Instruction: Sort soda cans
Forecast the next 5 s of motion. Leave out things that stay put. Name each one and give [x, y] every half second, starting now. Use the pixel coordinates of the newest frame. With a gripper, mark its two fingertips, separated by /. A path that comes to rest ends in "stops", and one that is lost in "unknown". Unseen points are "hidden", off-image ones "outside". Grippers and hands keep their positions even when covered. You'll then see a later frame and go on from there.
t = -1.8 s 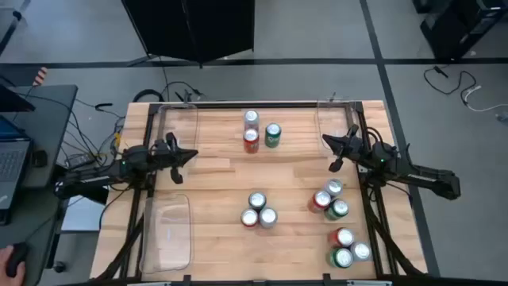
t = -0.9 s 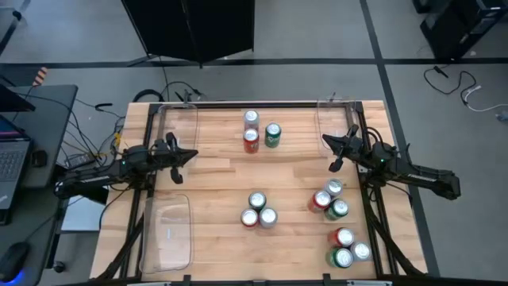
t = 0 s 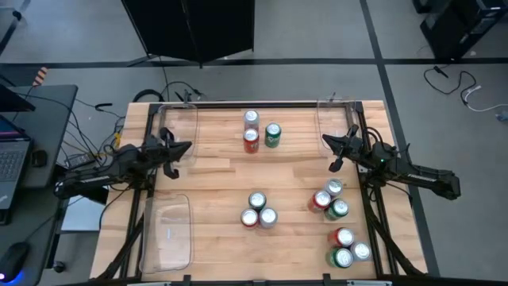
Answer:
red soda can: [251, 141] [251, 141] [251, 141] [251, 141] [251, 141] [251, 141] [252, 141] [241, 135] [211, 121] [191, 114] [186, 114]
robot's left gripper: [192, 144]/[192, 144] [202, 146]/[202, 146] [231, 144]/[231, 146] [244, 144]/[246, 152] [242, 135]/[248, 149] [245, 129]/[253, 144] [249, 130]/[257, 143] [251, 130]/[257, 141] [215, 111]/[226, 120] [173, 109]/[187, 113] [178, 109]/[191, 110]

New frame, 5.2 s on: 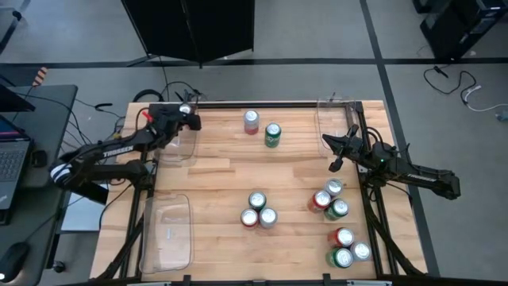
silver soda can: [251, 122] [251, 122] [251, 122] [251, 122] [251, 122] [251, 122] [251, 122] [251, 122] [251, 122] [251, 122] [262, 115]
robot's left gripper: [181, 111]/[194, 112] [185, 112]/[201, 114] [186, 106]/[203, 110] [194, 108]/[206, 118] [208, 135]/[208, 136] [209, 139]/[209, 139] stops
robot's right gripper: [322, 136]/[322, 136] [322, 136]/[322, 136] [322, 136]/[322, 136] [322, 136]/[322, 136] [324, 134]/[324, 134] [333, 126]/[334, 126] [317, 129]/[318, 127] [285, 128]/[291, 119] [253, 121]/[262, 108] [245, 119]/[254, 106] [247, 123]/[254, 112]

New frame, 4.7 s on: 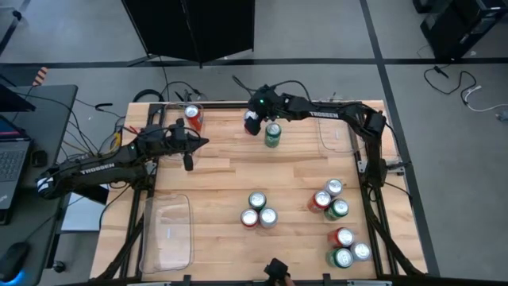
silver soda can: [251, 122] [269, 110] [287, 99] [307, 100] [329, 110] [319, 105] [322, 111] stops
clear plastic bin: [340, 127] [340, 127] [340, 127] [340, 127] [340, 127] [314, 129] [317, 128] stops
robot's right gripper: [245, 122]/[254, 110] [247, 122]/[254, 112] [266, 100]/[276, 91] [315, 98]/[328, 93] [321, 105]/[334, 103] [312, 101]/[324, 98] [317, 107]/[330, 105] [317, 109]/[332, 105] [312, 100]/[328, 94] [271, 132]/[278, 118] [266, 138]/[274, 125]

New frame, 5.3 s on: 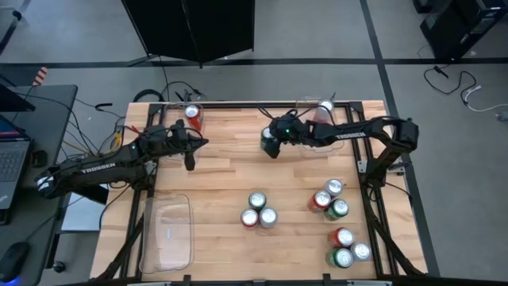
green soda can: [268, 138] [238, 156] [217, 167] stops
robot's left gripper: [209, 141]/[209, 141] [209, 140]/[209, 141] [208, 141]/[208, 142] [208, 142]/[208, 142] [208, 141]/[208, 142] [206, 143]/[206, 143] [207, 156]/[207, 157] [211, 155]/[213, 167] [210, 151]/[214, 170] [211, 151]/[215, 169] [214, 155]/[217, 171]
robot's right gripper: [261, 141]/[268, 130] [232, 158]/[236, 145] [212, 171]/[214, 157] [210, 173]/[213, 156] [211, 170]/[213, 150] [235, 155]/[236, 153] [248, 153]/[248, 153] stops

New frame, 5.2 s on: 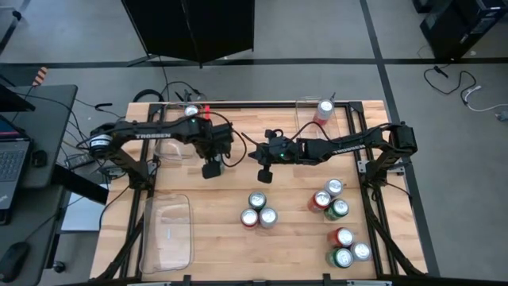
green soda can: [216, 164] [195, 177] [183, 195] [197, 185] [223, 163] [236, 148] [244, 141] stops
clear plastic bin: [167, 234] [167, 234] [169, 226] [183, 206] [210, 185] [229, 167] [237, 157] stops
robot's left gripper: [213, 154]/[215, 167] [192, 160]/[194, 174] [171, 185]/[175, 199] [194, 173]/[197, 187] [216, 153]/[220, 166] [231, 141]/[234, 155] [237, 132]/[241, 144] [238, 136]/[241, 148] [241, 130]/[244, 146] [236, 134]/[237, 141] [225, 189]/[225, 189]
robot's right gripper: [249, 156]/[249, 156] [249, 157]/[249, 157] [250, 157]/[250, 157] [250, 157]/[250, 157] [254, 155]/[254, 155] [260, 151]/[260, 151] [261, 148]/[261, 148] [251, 144]/[251, 144] [251, 140]/[251, 140] [255, 140]/[255, 140] [255, 145]/[255, 145]

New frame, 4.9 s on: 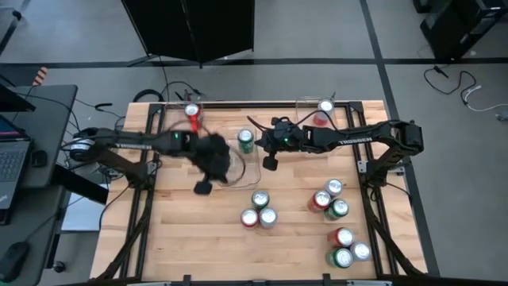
green soda can: [246, 141] [248, 136] [255, 121] [257, 118] stops
green soda can: [260, 201] [260, 201] [260, 201] [260, 201] [260, 201] [261, 196] [261, 190] [261, 187] [258, 180] [247, 156] [240, 123]
clear plastic bin: [237, 157] [240, 151] [247, 133] stops
robot's left gripper: [226, 182]/[226, 183] [227, 178]/[226, 179] [234, 155]/[234, 156] [233, 154]/[233, 154] [230, 154]/[230, 154] [229, 153]/[229, 154] [229, 152]/[229, 153] [229, 153]/[229, 153] [228, 147]/[228, 147] [221, 141]/[221, 141] [215, 138]/[215, 139]
robot's right gripper: [255, 144]/[255, 144] [256, 145]/[256, 145] [259, 146]/[259, 146] [262, 191]/[261, 181] [261, 200]/[260, 182] [260, 206]/[258, 189] [257, 189]/[258, 174] [261, 191]/[260, 173] [260, 194]/[260, 178] [246, 168]/[248, 152] [239, 117]/[244, 103]

